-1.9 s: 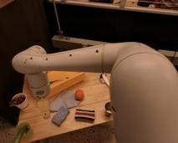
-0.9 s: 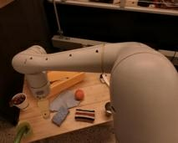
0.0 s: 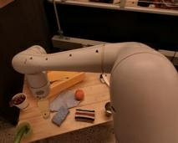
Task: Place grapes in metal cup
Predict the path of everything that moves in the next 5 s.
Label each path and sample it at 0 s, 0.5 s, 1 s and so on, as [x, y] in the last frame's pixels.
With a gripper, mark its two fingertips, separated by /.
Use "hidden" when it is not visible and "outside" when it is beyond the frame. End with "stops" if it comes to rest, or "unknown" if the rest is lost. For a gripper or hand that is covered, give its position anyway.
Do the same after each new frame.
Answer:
robot's right gripper: [46, 118]/[45, 98] [45, 117]/[41, 96] [40, 109]/[35, 87] [42, 108]/[37, 86] [38, 106]/[32, 86] [33, 104]/[25, 85] [28, 105]/[21, 87] [20, 106]/[12, 89] [17, 110]/[7, 94] [16, 111]/[5, 96] [16, 108]/[5, 93]

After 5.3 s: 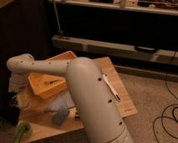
robot's right gripper: [17, 108]/[6, 94] [16, 107]/[9, 96] [16, 106]/[11, 98] [17, 107]/[10, 97] [17, 107]/[8, 95] [16, 104]/[10, 97] [18, 105]/[11, 96] [19, 107]/[8, 93] [17, 108]/[6, 94] [14, 110]/[4, 99] [9, 106]/[7, 104]

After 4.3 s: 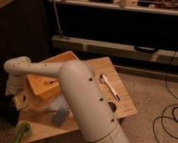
bunch of dark red grapes: [18, 100] [19, 100] [19, 99] [18, 98] [18, 84] [30, 71] [52, 71] [75, 76] [97, 78] [122, 80] [122, 80]
robot's right gripper: [16, 110]/[4, 96] [11, 108]/[6, 103] [9, 105]/[8, 104] [6, 100]/[5, 99] [3, 87]/[2, 85] [15, 69]/[14, 67] [36, 65]/[35, 64] [62, 69]/[61, 67] [88, 69]/[87, 67] [114, 68]/[114, 66] [125, 71]/[125, 68]

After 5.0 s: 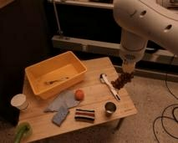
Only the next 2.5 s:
bunch of dark red grapes: [122, 80] [127, 83] [124, 90] [120, 96] [117, 101] [117, 103]
robot's right gripper: [125, 71]/[125, 68] [125, 71]/[125, 68] [125, 71]/[125, 69] [122, 80]/[122, 78] [121, 91]/[121, 89] [120, 92]/[120, 91]

